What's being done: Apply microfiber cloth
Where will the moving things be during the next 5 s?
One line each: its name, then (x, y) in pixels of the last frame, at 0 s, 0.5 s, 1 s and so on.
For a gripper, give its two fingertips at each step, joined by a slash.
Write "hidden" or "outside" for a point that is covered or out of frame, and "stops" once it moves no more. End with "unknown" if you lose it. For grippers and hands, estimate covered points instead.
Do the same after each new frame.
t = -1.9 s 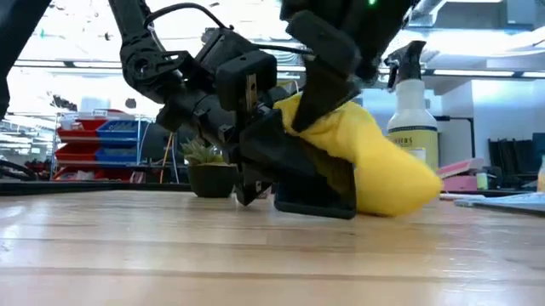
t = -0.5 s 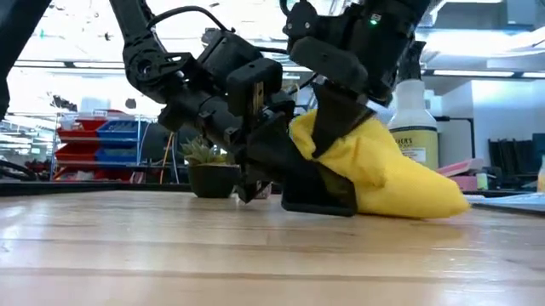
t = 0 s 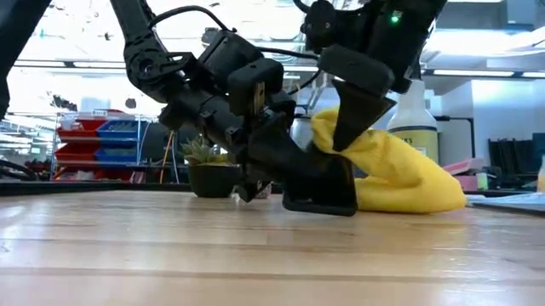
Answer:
black smartphone: (319, 167) (318, 168) (321, 168) (324, 167) (316, 169) (320, 169) (318, 169) (321, 168) (319, 168) (321, 165) (330, 147)
yellow microfiber cloth: (390, 169) (387, 173) (388, 168) (381, 153) (381, 167) (406, 176) (386, 166) (377, 154) (384, 161) (393, 171) (412, 176)
left gripper: (323, 175)/(313, 175) (318, 177)/(308, 176) (320, 176)/(310, 176) (323, 175)/(313, 175) (315, 176)/(305, 176) (319, 176)/(309, 176) (318, 175)/(308, 175) (321, 174)/(311, 174) (320, 174)/(310, 174) (321, 172)/(312, 172) (333, 154)/(323, 155)
right gripper: (336, 151)/(342, 145) (347, 183)/(352, 174) (345, 170)/(350, 163) (323, 126)/(330, 123) (316, 150)/(324, 144) (355, 163)/(360, 156) (315, 149)/(322, 144) (305, 129)/(314, 126) (318, 133)/(327, 130) (325, 144)/(334, 139) (341, 153)/(350, 147)

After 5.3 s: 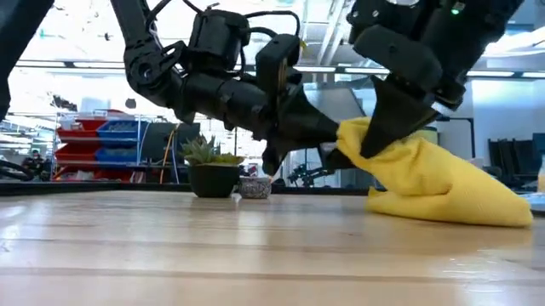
black smartphone: (336, 128) (337, 121) (338, 115) (337, 114) (332, 147) (313, 172) (310, 186) (311, 190) (325, 194) (348, 197) (348, 202)
yellow microfiber cloth: (432, 178) (427, 177) (422, 176) (387, 166) (450, 180) (439, 178) (426, 177) (426, 178) (431, 183) (436, 189) (435, 192)
left gripper: (341, 133)/(332, 135) (343, 127)/(334, 129) (345, 120)/(335, 122) (345, 118)/(335, 121) (333, 157)/(323, 159) (315, 175)/(304, 180) (318, 170)/(301, 194) (315, 163)/(298, 199) (312, 156)/(303, 197) (312, 150)/(313, 192) (317, 151)/(314, 188)
right gripper: (364, 157)/(371, 151) (360, 154)/(368, 148) (357, 150)/(366, 145) (327, 133)/(337, 130) (390, 154)/(396, 148) (374, 151)/(381, 145) (364, 151)/(372, 146) (364, 154)/(373, 148) (364, 165)/(372, 159) (361, 182)/(369, 175) (354, 193)/(363, 186)

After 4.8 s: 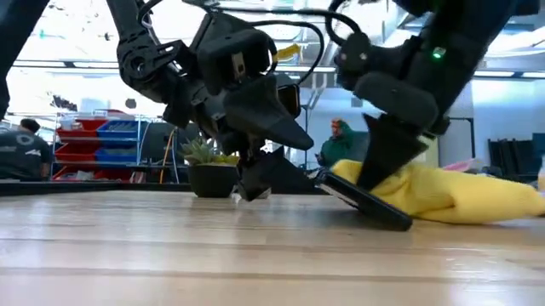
black smartphone: (362, 200) (326, 204) (332, 213) (333, 215) (331, 215) (318, 214) (299, 211) (292, 210) (284, 213) (275, 216) (277, 215)
yellow microfiber cloth: (439, 192) (428, 191) (432, 186) (444, 190) (457, 197) (456, 199) (436, 186) (386, 172) (361, 178) (364, 191) (372, 184)
left gripper: (312, 145)/(318, 189) (325, 160)/(308, 186) (323, 165)/(311, 197) (322, 173)/(312, 202) (321, 183)/(310, 205) (331, 185)/(319, 206) (308, 157)/(301, 180) (249, 177)/(254, 179) (227, 205)/(237, 191) (235, 200)/(243, 187) (247, 170)/(254, 161)
right gripper: (359, 191)/(368, 184) (347, 196)/(356, 188) (359, 175)/(367, 169) (388, 190)/(393, 182) (420, 215)/(423, 204) (413, 222)/(417, 211) (375, 186)/(381, 178) (313, 148)/(322, 144) (277, 166)/(288, 160) (272, 198)/(284, 189) (293, 177)/(303, 170)

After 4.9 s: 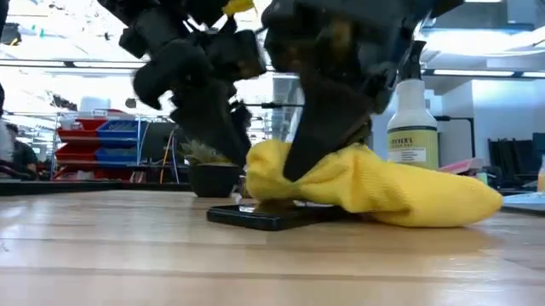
black smartphone: (278, 215) (275, 214) (273, 213) (271, 212) (263, 210) (264, 210) (270, 211) (278, 213) (280, 215) (287, 216) (293, 217)
yellow microfiber cloth: (371, 185) (377, 180) (383, 174) (388, 168) (349, 144) (334, 160) (342, 184) (379, 193) (369, 190) (358, 185) (347, 184)
left gripper: (246, 168)/(253, 159) (253, 178)/(259, 170) (260, 188)/(266, 180) (267, 197)/(272, 191) (269, 179)/(275, 174) (270, 186)/(276, 180) (269, 196)/(276, 191) (268, 198)/(275, 193) (267, 199)/(274, 194) (268, 199)/(275, 194) (272, 199)/(279, 194)
right gripper: (288, 180)/(298, 173) (313, 166)/(322, 160) (338, 152)/(346, 148) (364, 139)/(370, 136) (315, 80)/(325, 81) (276, 119)/(288, 117) (266, 172)/(277, 167) (310, 190)/(318, 182) (305, 192)/(313, 183) (319, 190)/(325, 181) (343, 195)/(347, 186)

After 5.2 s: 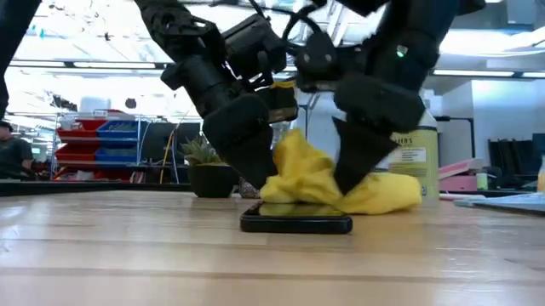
black smartphone: (296, 217) (291, 218) (309, 215) (313, 215) (313, 215) (313, 215) (313, 215) (319, 214) (334, 212) (308, 211) (254, 211)
yellow microfiber cloth: (336, 182) (363, 186) (386, 190) (387, 189) (382, 187) (381, 187) (382, 188) (397, 190) (432, 193) (451, 192) (460, 189)
left gripper: (274, 200)/(281, 195) (277, 200)/(284, 195) (280, 200)/(286, 195) (281, 201)/(288, 196) (282, 202)/(289, 197) (283, 202)/(290, 197) (284, 202)/(291, 197) (285, 202)/(292, 197) (286, 202)/(293, 198) (269, 198)/(284, 193) (241, 192)/(268, 184)
right gripper: (342, 195)/(347, 186) (285, 207)/(295, 196) (285, 192)/(295, 184) (280, 183)/(291, 176) (274, 175)/(286, 170) (274, 175)/(285, 170) (277, 180)/(288, 173) (295, 186)/(305, 178) (336, 193)/(342, 184) (379, 193)/(384, 184) (425, 188)/(428, 179)

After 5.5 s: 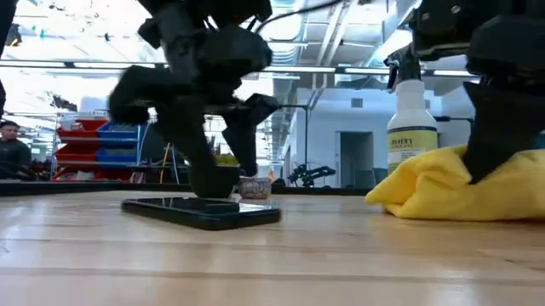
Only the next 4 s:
black smartphone: (201, 212) (203, 212) (206, 212) (208, 212) (214, 212) (215, 212) (227, 212) (239, 212) (243, 212)
yellow microfiber cloth: (468, 185) (464, 184) (459, 183) (455, 183) (454, 183) (453, 182) (451, 181) stops
left gripper: (212, 185)/(253, 175) (190, 196)/(237, 184) (168, 206)/(222, 193) (151, 214)/(209, 200) (163, 204)/(221, 193) (160, 195)/(224, 189) (165, 204)/(225, 197) (172, 213)/(228, 203) (174, 213)/(231, 204)
right gripper: (471, 183)/(473, 173) (455, 181)/(457, 172) (438, 179)/(442, 170) (424, 176)/(429, 168) (423, 176)/(428, 167) (422, 175)/(427, 167) (420, 175)/(426, 167) (418, 175)/(424, 166) (416, 174)/(422, 166)

